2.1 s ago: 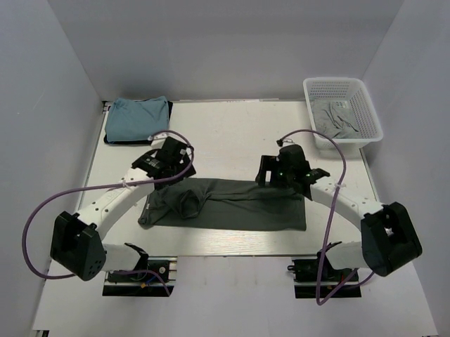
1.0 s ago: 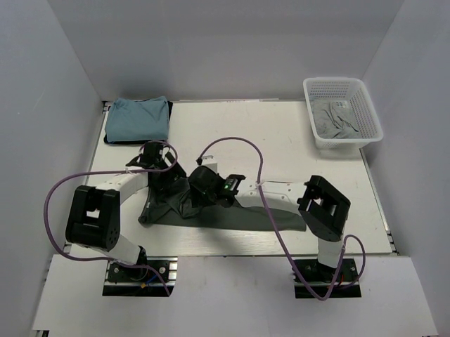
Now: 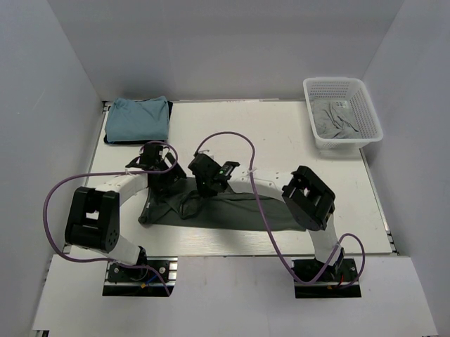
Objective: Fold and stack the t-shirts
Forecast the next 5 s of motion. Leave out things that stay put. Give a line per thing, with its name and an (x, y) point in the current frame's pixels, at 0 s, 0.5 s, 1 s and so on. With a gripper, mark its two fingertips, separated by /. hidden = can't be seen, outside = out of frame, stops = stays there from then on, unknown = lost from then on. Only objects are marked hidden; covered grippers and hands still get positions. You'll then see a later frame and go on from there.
dark gray-green t-shirt: (225, 204) (225, 204) (225, 204) (224, 204) (223, 205) (222, 201) (228, 189) (214, 184) stops
robot's left gripper: (169, 190)/(185, 177) (168, 190)/(185, 177) (167, 191)/(184, 178) (166, 191)/(183, 179) (164, 193)/(182, 180) (167, 184)/(184, 173) (176, 163)/(192, 152) (210, 123)/(225, 117) (226, 116)/(240, 111) (216, 81)/(233, 78) (211, 131)/(230, 134)
robot's right gripper: (202, 195)/(202, 195) (210, 207)/(213, 206) (192, 202)/(200, 196) (182, 203)/(193, 196) (195, 223)/(205, 216) (217, 187)/(235, 183) (254, 191)/(274, 192) (218, 227)/(234, 219) (209, 249)/(223, 236) (213, 224)/(230, 212) (241, 206)/(263, 202)

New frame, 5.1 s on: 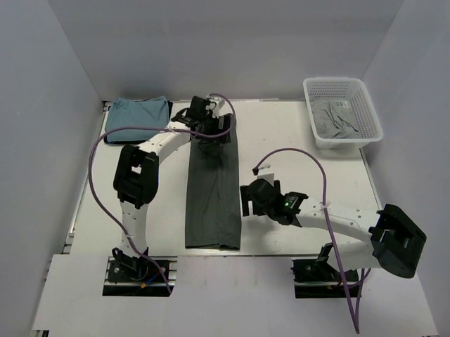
robot's left gripper: (211, 138)/(230, 141) (212, 146)/(226, 149) (210, 149)/(216, 150) (203, 148)/(206, 147) (195, 152)/(205, 150) (198, 142)/(208, 140) (201, 141)/(201, 141) (196, 140)/(196, 140) (191, 144)/(195, 143) (173, 151)/(193, 144) (174, 217)/(194, 208)
robot's right gripper: (244, 206)/(266, 202) (249, 204)/(271, 202) (247, 206)/(268, 204) (245, 207)/(266, 205) (245, 209)/(265, 206) (244, 208)/(264, 205) (243, 207)/(263, 204) (243, 208)/(263, 205) (243, 208)/(263, 205) (234, 210)/(252, 206) (228, 241)/(245, 236)

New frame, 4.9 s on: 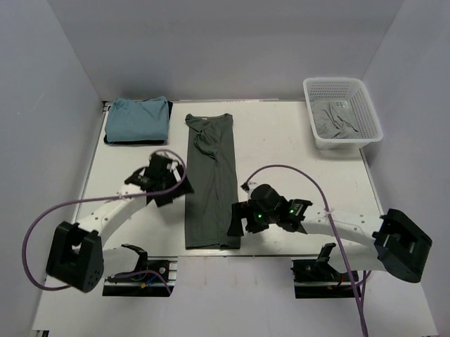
dark gray-green t-shirt: (212, 183) (212, 183) (212, 183) (212, 182) (211, 178) (210, 165) (210, 158) stops
robot's left gripper: (173, 200)/(193, 191) (179, 249)/(196, 239) (190, 251)/(193, 249) (196, 245)/(196, 245) (195, 231)/(195, 231) (201, 195)/(201, 195) (198, 167)/(198, 167) (194, 168)/(194, 168) (184, 164)/(199, 155) (171, 162)/(189, 151) (152, 187)/(169, 171)
robot's right gripper: (228, 233)/(245, 229) (229, 246)/(246, 242) (226, 243)/(238, 242) (233, 244)/(233, 244) (231, 237)/(231, 237) (227, 200)/(227, 200) (230, 169)/(230, 169) (227, 168)/(227, 168) (222, 158)/(230, 159) (216, 159)/(234, 158) (203, 186)/(216, 175)

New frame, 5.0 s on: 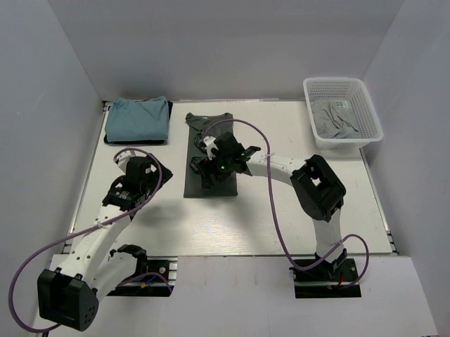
dark gray-green t-shirt: (210, 157) (211, 156) (212, 155) (212, 155) (212, 155) (212, 155) (212, 155) (211, 157) (215, 173) (220, 192) (222, 196)
robot's left gripper: (152, 187)/(169, 171) (152, 190)/(170, 175) (155, 189)/(172, 175) (154, 189)/(172, 176) (164, 188)/(183, 177) (180, 193)/(195, 187) (187, 195)/(193, 193) (189, 194)/(189, 194) (190, 208)/(190, 208) (191, 208)/(191, 208) (195, 188)/(195, 188)
robot's right gripper: (203, 186)/(216, 175) (210, 181)/(222, 165) (207, 171)/(219, 154) (206, 151)/(220, 136) (214, 150)/(232, 139) (231, 193)/(249, 191) (228, 195)/(242, 194) (235, 193)/(235, 193) (238, 207)/(238, 207) (244, 226)/(244, 226) (249, 207)/(249, 207)

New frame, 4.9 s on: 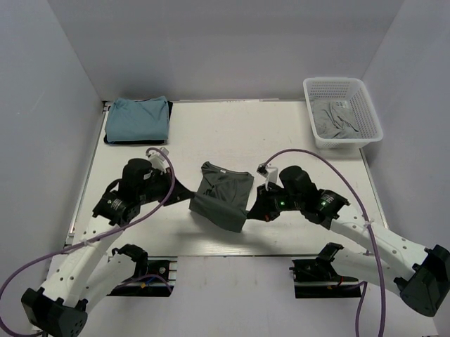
dark gray-green t-shirt: (222, 197) (221, 195) (221, 193) (222, 188) (224, 182) (224, 181) (225, 179) (225, 179) (225, 179) (226, 179) (224, 174)
robot's left gripper: (193, 194)/(193, 194) (193, 178)/(193, 178) (196, 171)/(196, 171) (200, 164)/(200, 164) (190, 154)/(208, 146) (208, 156)/(225, 155) (209, 154)/(225, 153) (197, 143)/(216, 142) (193, 181)/(212, 180) (203, 174)/(213, 174) (211, 168)/(211, 168)
robot's right gripper: (247, 215)/(247, 215) (249, 198)/(249, 198) (251, 184)/(251, 184) (252, 171)/(252, 171) (244, 156)/(261, 155) (233, 164)/(246, 163) (235, 159)/(246, 162) (241, 154)/(253, 152) (253, 174)/(267, 174) (259, 171)/(275, 171) (267, 169)/(285, 170)

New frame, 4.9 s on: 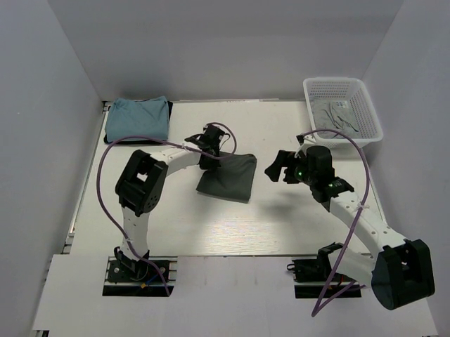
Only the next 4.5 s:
dark gray-green t-shirt: (228, 176) (203, 165) (183, 145) (169, 124) (159, 117) (151, 118) (144, 118) stops
robot's left gripper: (212, 169)/(212, 169) (187, 154)/(187, 154) (172, 130)/(172, 130) (163, 103)/(163, 103) (148, 94)/(148, 94) (129, 101)/(129, 101) (123, 107)/(123, 107) (102, 104)/(123, 102) (137, 128)/(158, 122) (173, 196)/(192, 191)
robot's right gripper: (266, 170)/(284, 170) (271, 169)/(290, 170) (272, 165)/(292, 167) (270, 166)/(290, 168) (269, 161)/(289, 163) (265, 157)/(284, 159) (263, 156)/(281, 158) (261, 156)/(280, 157) (264, 164)/(282, 166) (275, 198)/(292, 202)

